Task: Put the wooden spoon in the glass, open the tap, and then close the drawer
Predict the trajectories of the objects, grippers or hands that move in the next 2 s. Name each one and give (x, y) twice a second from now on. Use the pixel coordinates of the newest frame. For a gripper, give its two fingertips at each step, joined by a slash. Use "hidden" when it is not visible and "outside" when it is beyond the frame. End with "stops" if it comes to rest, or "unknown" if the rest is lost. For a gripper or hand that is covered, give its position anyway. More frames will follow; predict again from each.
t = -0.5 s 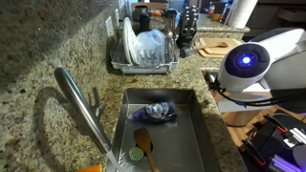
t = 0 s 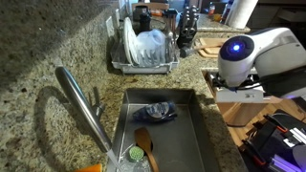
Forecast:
gripper: (240, 86)/(219, 87) (261, 93)/(241, 91) (262, 96)/(242, 93) (262, 105)/(245, 100) (256, 104)/(241, 98)

